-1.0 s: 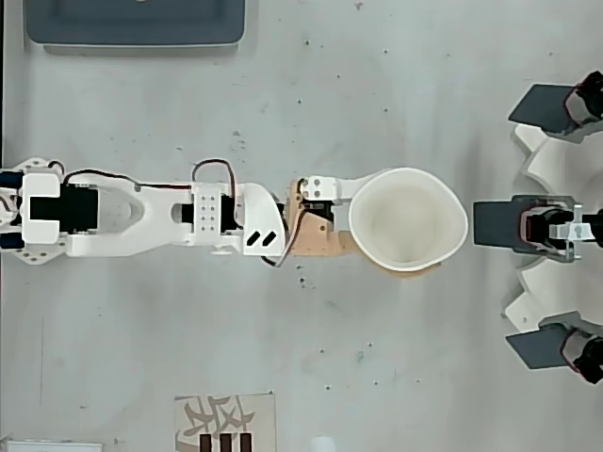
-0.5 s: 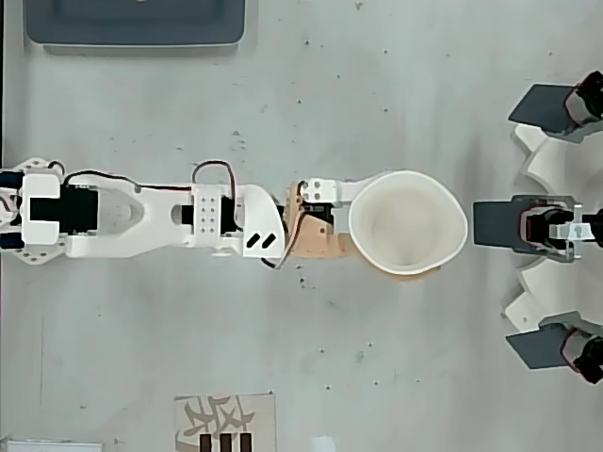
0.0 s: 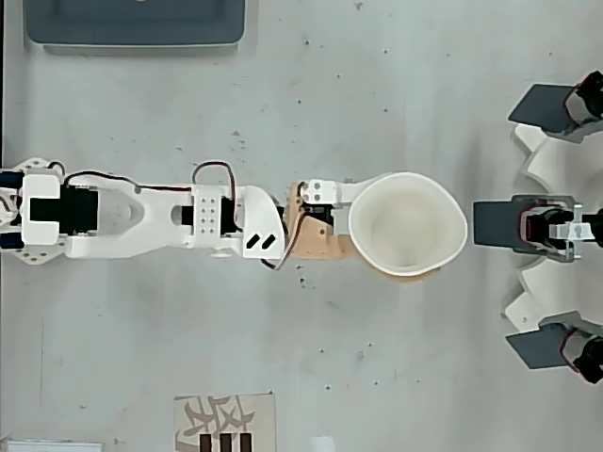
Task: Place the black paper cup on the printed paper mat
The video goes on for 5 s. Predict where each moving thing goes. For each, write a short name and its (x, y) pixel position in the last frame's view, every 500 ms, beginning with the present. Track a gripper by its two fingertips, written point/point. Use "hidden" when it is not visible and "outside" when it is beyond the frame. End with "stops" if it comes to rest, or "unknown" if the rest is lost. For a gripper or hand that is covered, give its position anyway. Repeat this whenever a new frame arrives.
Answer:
black paper cup with white interior: (407, 224) (406, 224) (376, 226) (335, 236) (291, 256) (252, 334) (212, 405) (202, 435) (211, 443) (220, 450) (220, 450)
gripper: (409, 229)/(409, 225) (407, 229)/(407, 225) (378, 228)/(378, 224) (338, 235)/(338, 231) (291, 250)/(291, 246) (263, 334)/(264, 330) (216, 407)/(219, 404) outside outside outside outside

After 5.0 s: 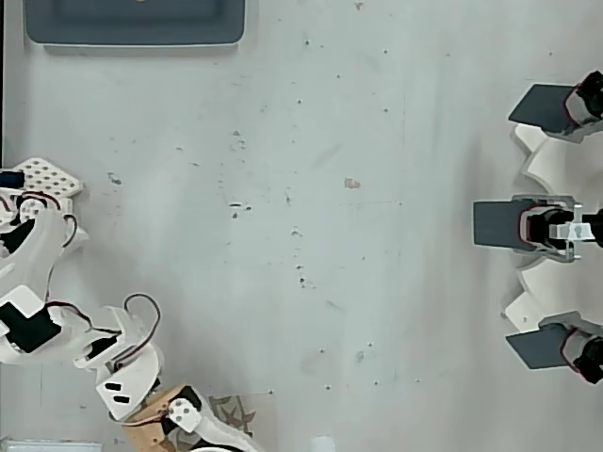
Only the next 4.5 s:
gripper: outside outside outside/(217, 438) outside/(200, 425) (239, 362)/(248, 344) (290, 243)/(291, 224) (362, 227)/(362, 212) (402, 228)/(402, 217) (414, 228)/(414, 219) (414, 228)/(414, 223)

